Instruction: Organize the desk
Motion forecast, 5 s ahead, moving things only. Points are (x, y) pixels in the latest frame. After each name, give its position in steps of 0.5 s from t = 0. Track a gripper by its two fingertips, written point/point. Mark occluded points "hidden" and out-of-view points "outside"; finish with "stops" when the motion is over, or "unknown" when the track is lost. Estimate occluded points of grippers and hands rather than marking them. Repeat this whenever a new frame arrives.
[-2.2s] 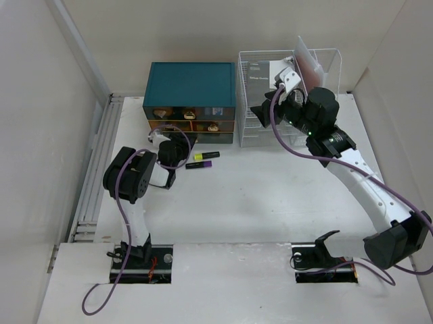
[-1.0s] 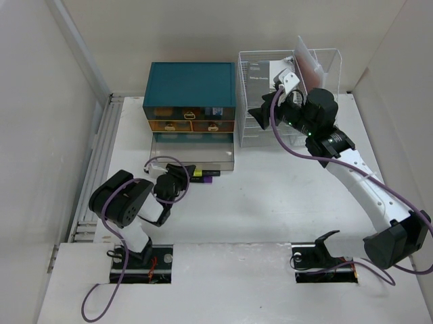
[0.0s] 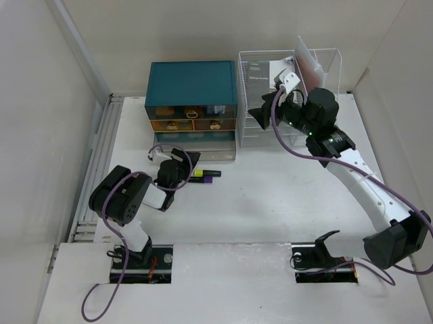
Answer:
black highlighter with yellow cap: (208, 173) (208, 173) (208, 173) (208, 173) (208, 173) (208, 173) (207, 173) (206, 170) hidden hidden (214, 146)
robot's left gripper: (192, 163)/(198, 153) (190, 172)/(200, 160) (179, 149)/(182, 148) (132, 156)/(152, 152) (121, 160)/(142, 156) stops
robot's right gripper: (249, 109)/(261, 97) (244, 118)/(254, 102) (238, 162)/(237, 155) (211, 175)/(210, 170) (215, 173)/(216, 166) (216, 177)/(217, 170) (214, 179)/(214, 170) (214, 179)/(214, 174) (211, 149)/(213, 143) (216, 146)/(219, 135) (207, 176)/(206, 167)

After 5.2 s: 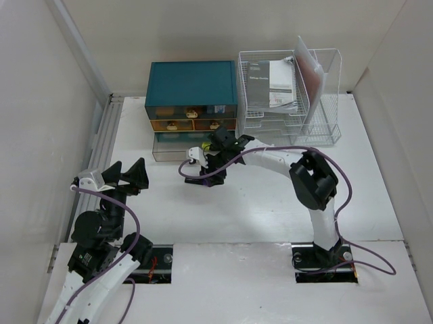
wide translucent drawer with gold handle: (194, 144) (194, 144) (194, 144) (194, 144) (194, 144) (194, 144) (194, 144) (194, 141) (195, 134) (195, 129) (195, 128)
black highlighter with purple cap: (198, 182) (198, 181) (198, 178) (196, 164) (195, 153) hidden (209, 148) hidden hidden hidden hidden
robot's right gripper: (208, 186)/(207, 177) (204, 187)/(205, 176) (204, 184)/(206, 174) (204, 180)/(204, 175) (207, 149)/(209, 143) (215, 149)/(220, 139) (209, 160)/(209, 160) (220, 149)/(220, 149) (225, 141)/(225, 141) (226, 136)/(226, 136) (208, 164)/(210, 149)

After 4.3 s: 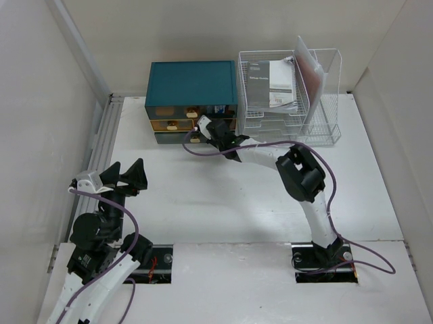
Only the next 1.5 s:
robot's right gripper: (226, 138)/(226, 138) (219, 147)/(219, 147) (210, 150)/(216, 126) (278, 90)/(307, 86)

